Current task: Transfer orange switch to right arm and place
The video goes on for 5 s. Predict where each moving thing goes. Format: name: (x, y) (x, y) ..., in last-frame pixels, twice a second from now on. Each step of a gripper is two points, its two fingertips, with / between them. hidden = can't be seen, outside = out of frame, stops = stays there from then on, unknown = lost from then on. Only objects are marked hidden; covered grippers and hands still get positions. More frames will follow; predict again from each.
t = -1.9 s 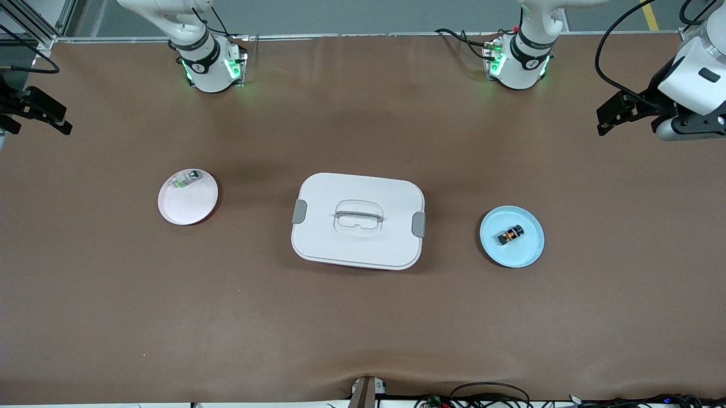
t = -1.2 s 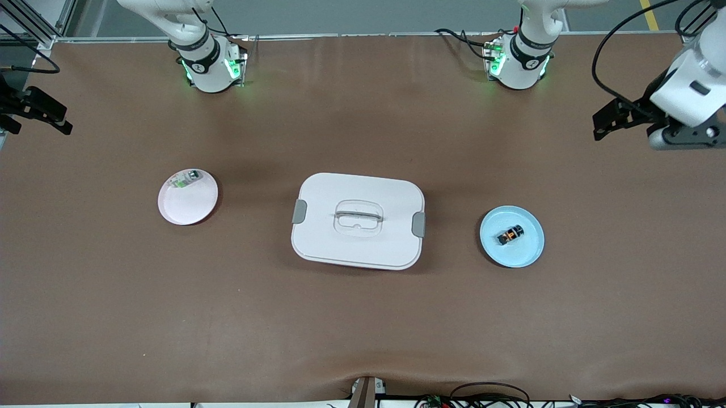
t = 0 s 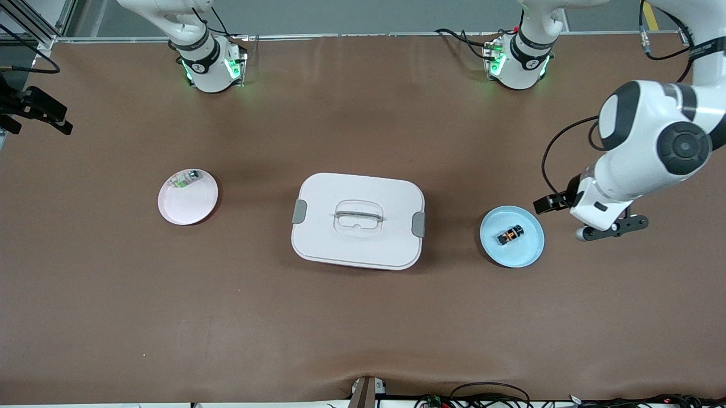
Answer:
orange and black switch: (510, 235) (510, 235) (510, 235) (510, 235) (510, 235) (510, 235) (510, 235) (509, 234) (496, 228) (469, 218) (421, 198)
robot's left gripper: (539, 211)/(575, 202) (520, 225)/(549, 212) (504, 239)/(530, 226) (501, 240)/(527, 227) (503, 239)/(529, 227) (501, 242)/(527, 230) (500, 241)/(522, 231) (501, 242)/(521, 233) (490, 234)/(512, 224) (462, 228)/(483, 216) (419, 217)/(439, 201)
robot's right gripper: (21, 130)/(69, 131) (21, 130)/(69, 131) (21, 130)/(69, 131) (21, 130)/(69, 131) (21, 130)/(69, 131) (21, 130)/(69, 131) (21, 130)/(69, 131) (23, 130)/(71, 131) (29, 131)/(76, 131) (74, 119)/(122, 112) (137, 105)/(179, 102)

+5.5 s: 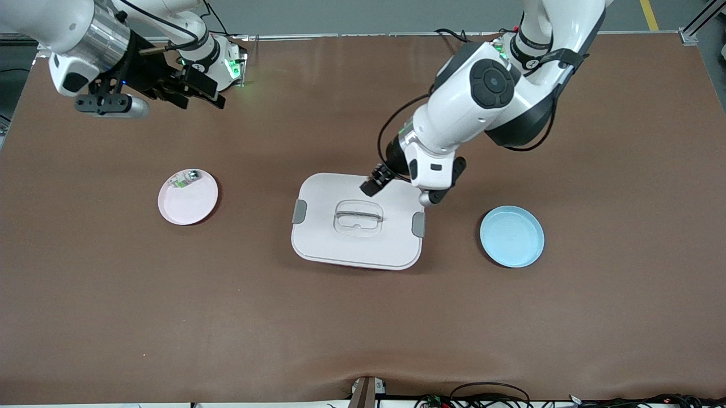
orange and black switch: (375, 178) (343, 156) (325, 148) (316, 144) (311, 141) (311, 140) (311, 139) (311, 139) (311, 139) (312, 135) (283, 138)
robot's left gripper: (366, 191)/(383, 173) (332, 171)/(347, 149) (317, 160)/(330, 136) (312, 156)/(324, 131) (306, 149)/(318, 124) (304, 148)/(317, 123) (303, 147)/(316, 123) (306, 149)/(318, 123) (305, 150)/(319, 121) (315, 157)/(330, 122) (358, 173)/(373, 141)
robot's right gripper: (187, 104)/(222, 104) (233, 130)/(259, 129) (282, 136)/(308, 132) (286, 138)/(312, 136) (300, 141)/(327, 139) (297, 144)/(323, 144) (295, 144)/(320, 143) (311, 142)/(324, 141) (313, 141)/(325, 140) (315, 139)/(327, 138) (297, 129)/(311, 127)

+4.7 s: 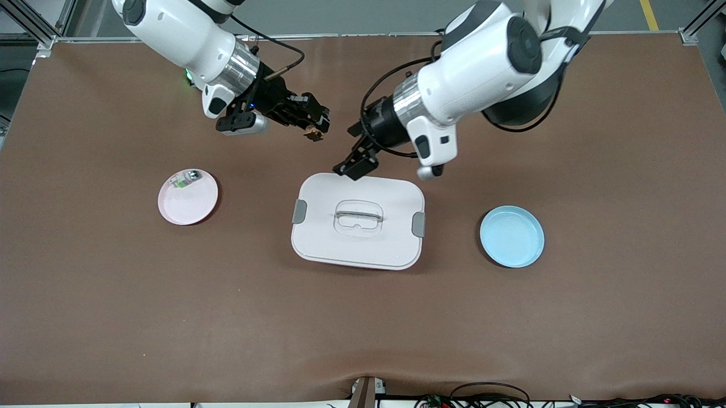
orange and black switch: (313, 134) (261, 141) (210, 148) (167, 159) (142, 174) (150, 184) (163, 190) (174, 195) (184, 198) stops
robot's left gripper: (337, 171)/(350, 135) (379, 178)/(400, 151) (449, 195)/(479, 171) (500, 206)/(536, 184) (553, 214)/(594, 199) (585, 211)/(630, 199) (606, 182)/(656, 175) (621, 159)/(672, 155) (619, 153)/(670, 149) stops
robot's right gripper: (314, 130)/(327, 129) (275, 132)/(290, 128) (209, 147)/(225, 138) (147, 165)/(159, 151) (136, 182)/(145, 168) (144, 191)/(152, 178) (159, 198)/(165, 185) (171, 203)/(176, 191) (182, 203)/(187, 191) (188, 207)/(192, 195) (190, 208)/(194, 196)

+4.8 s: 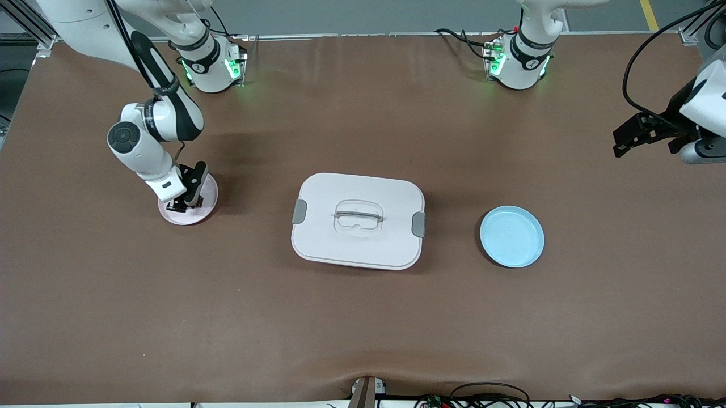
robot's right gripper: (189, 208)/(194, 196) (189, 208)/(194, 196) (182, 218)/(194, 193) (164, 217)/(186, 195) (147, 206)/(180, 197) (135, 199)/(170, 196) (116, 176)/(153, 174) (78, 157)/(121, 156) (37, 146)/(87, 146) (28, 143)/(79, 143) (18, 135)/(67, 136)

